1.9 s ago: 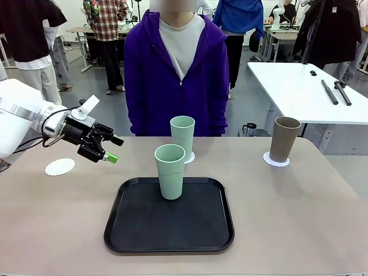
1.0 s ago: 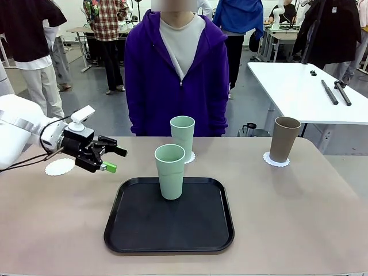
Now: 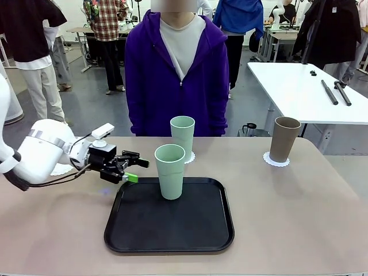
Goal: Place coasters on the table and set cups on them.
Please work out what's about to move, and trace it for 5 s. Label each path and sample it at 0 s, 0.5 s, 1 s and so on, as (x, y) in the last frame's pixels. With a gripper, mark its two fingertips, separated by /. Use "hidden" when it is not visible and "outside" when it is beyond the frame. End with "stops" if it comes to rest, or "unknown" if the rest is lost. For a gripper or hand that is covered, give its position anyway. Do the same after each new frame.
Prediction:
light green cup: (170, 171) (170, 171) (170, 171) (170, 171) (171, 171) (172, 171) (173, 171) (174, 171) (174, 171) (174, 162) (164, 110)
robot's left gripper: (137, 179)/(148, 164) (149, 179)/(158, 164) (153, 181)/(163, 166) (157, 182)/(167, 167) (162, 184)/(171, 169) (167, 189)/(177, 174) (174, 194)/(184, 178) (175, 194)/(185, 177) (183, 187)/(185, 185) (177, 186)/(186, 172) (176, 130)/(182, 116)

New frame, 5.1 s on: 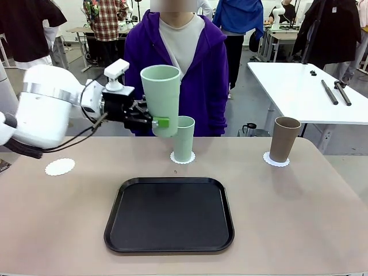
light green cup: (162, 99) (158, 99) (101, 76) (51, 73) (32, 80) (26, 86) (27, 99) (36, 122) (37, 134) (42, 139) (49, 141)
robot's left gripper: (172, 122)/(178, 108) (172, 125)/(178, 111) (113, 93)/(118, 83) (65, 88)/(67, 79) (42, 98)/(43, 91) (40, 103)/(41, 96) (40, 104)/(41, 97) (48, 140)/(52, 129) (47, 154)/(53, 142) (53, 156)/(59, 145) (59, 155)/(64, 145)

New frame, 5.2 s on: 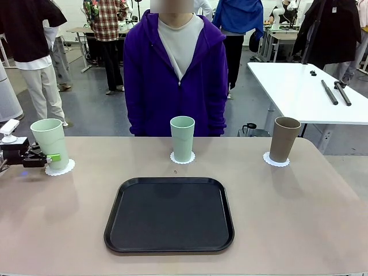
robot's left gripper: (61, 157)/(65, 147) (61, 161)/(66, 150) (59, 163)/(65, 150) (57, 166)/(64, 153) (51, 166)/(58, 152) (40, 168)/(47, 153) (15, 160)/(17, 141) (4, 162)/(3, 140) (11, 149)/(10, 126) (16, 152)/(12, 131) (16, 149)/(12, 128)

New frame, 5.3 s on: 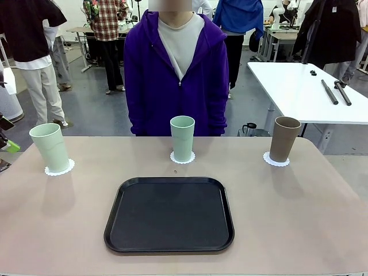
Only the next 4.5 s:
robot's left gripper: (16, 149)/(12, 128) (13, 150)/outside (12, 176)/outside (18, 171)/(0, 168) outside/(3, 136) outside outside outside stops

